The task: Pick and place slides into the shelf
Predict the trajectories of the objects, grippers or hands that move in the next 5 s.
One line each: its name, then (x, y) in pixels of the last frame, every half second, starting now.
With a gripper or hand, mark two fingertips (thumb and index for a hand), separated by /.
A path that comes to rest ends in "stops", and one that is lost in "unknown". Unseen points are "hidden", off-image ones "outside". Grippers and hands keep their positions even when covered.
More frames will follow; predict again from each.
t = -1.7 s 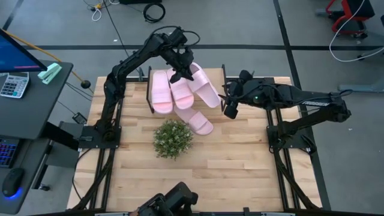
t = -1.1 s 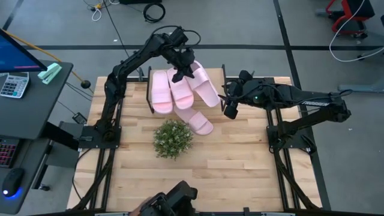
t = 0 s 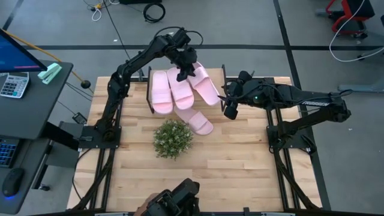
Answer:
hand on the left: (149, 205)/(158, 194) (150, 207)/(157, 196) (155, 210)/(162, 199) (181, 214)/(183, 204) outside outside outside outside outside outside outside
robot's left gripper: (196, 73)/(196, 77) (197, 69)/(197, 74) (198, 69)/(199, 75) (200, 70)/(202, 77) (208, 78)/(210, 84) (215, 91)/(217, 99) (215, 93)/(219, 103) (215, 94)/(219, 104) (218, 99)/(221, 109) (217, 97)/(219, 106) (217, 97)/(218, 102)
robot's right gripper: (218, 96)/(221, 87) (217, 96)/(221, 88) (218, 96)/(221, 88) (219, 98)/(223, 89) (224, 96)/(228, 88) (234, 92)/(238, 83) (245, 101)/(247, 92) (251, 115)/(251, 105) stops

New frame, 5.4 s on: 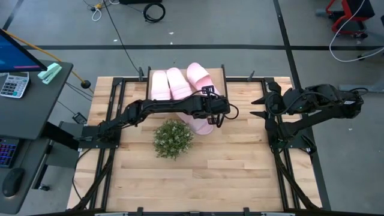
pink slide sandal: (180, 88) (178, 89) (177, 89) (176, 89) (174, 89) (173, 89) stops
pink slide sandal: (202, 83) (200, 83) (195, 82) (193, 82) (192, 82) stops
robot's left gripper: (215, 100)/(215, 102) (211, 99)/(211, 102) (203, 99)/(204, 101) (199, 102)/(199, 104) (197, 103)/(197, 105) (194, 103)/(195, 105) (192, 101)/(193, 103) (192, 101)/(193, 104) (191, 100)/(193, 103) (191, 100)/(193, 106) (195, 95)/(200, 103)

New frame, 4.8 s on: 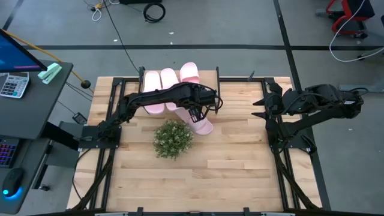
robot's left gripper: (190, 98)/(194, 106) (205, 93)/(209, 102) (205, 108)/(209, 118) (199, 112)/(203, 121) (189, 105)/(192, 114) (186, 101)/(188, 109) (185, 98)/(187, 106) stops
robot's right gripper: (251, 114)/(252, 105) (253, 115)/(256, 107) (242, 127)/(244, 120) (241, 126)/(244, 119) (230, 126)/(234, 121) (217, 131)/(223, 131) (212, 135)/(218, 138) (207, 130)/(213, 134) (206, 129)/(212, 134) (206, 129)/(210, 132) (208, 133)/(209, 134)

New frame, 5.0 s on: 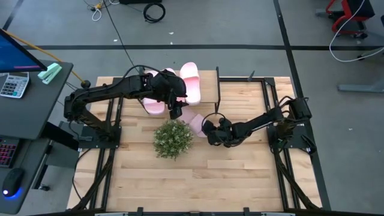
pink slide sandal: (195, 121) (206, 128) (217, 134) (225, 136) (232, 128) (228, 118) (222, 107) (218, 99) (218, 95) (219, 91) (216, 88)
robot's left gripper: (187, 97)/(189, 104) (187, 97)/(189, 104) (187, 97)/(189, 104) (187, 97)/(189, 104) (187, 97)/(189, 104) (190, 101)/(191, 108) (194, 104)/(194, 111) (192, 104)/(192, 111) (188, 98)/(189, 105) stops
robot's right gripper: (208, 133)/(209, 134) (223, 137)/(224, 137) (240, 135)/(241, 135) (248, 133)/(249, 133) (255, 122)/(255, 121) (253, 105)/(254, 104) (245, 93)/(245, 92) (231, 82)/(231, 81) (230, 76)/(230, 75) (227, 72)/(227, 71) (218, 73)/(218, 72)

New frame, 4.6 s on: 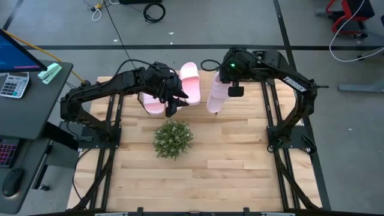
pink slide sandal: (219, 91) (215, 87) (212, 83) (209, 81) (210, 80) (211, 78) (211, 77) (212, 82) (212, 86) stops
robot's right gripper: (226, 73)/(226, 72) (217, 72)/(217, 71) (215, 61)/(215, 60) (215, 60)/(215, 59) (218, 60)/(218, 59) (219, 59)/(219, 58) (222, 64)/(222, 63) (225, 71)/(225, 70) (221, 68)/(222, 68) (213, 63)/(213, 62) (211, 59)/(211, 58)

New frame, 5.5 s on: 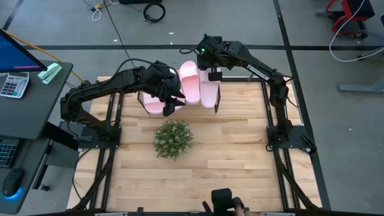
hand on the right: (236, 215)/(238, 205) (236, 214)/(237, 201) (236, 212)/(236, 198) (236, 211)/(234, 195) (235, 209)/(233, 194) (235, 209)/(233, 193) (236, 209)/(235, 192) (239, 211)/(238, 198) (242, 213)/(242, 204) outside outside
robot's right gripper: (210, 60)/(210, 59) (209, 56)/(209, 55) (209, 53)/(209, 52) (209, 61)/(209, 60) (209, 66)/(209, 65) (208, 67)/(208, 66) (209, 70)/(209, 65) (210, 67)/(210, 60) (209, 67)/(209, 67) (208, 69)/(208, 69) (207, 74)/(207, 74)

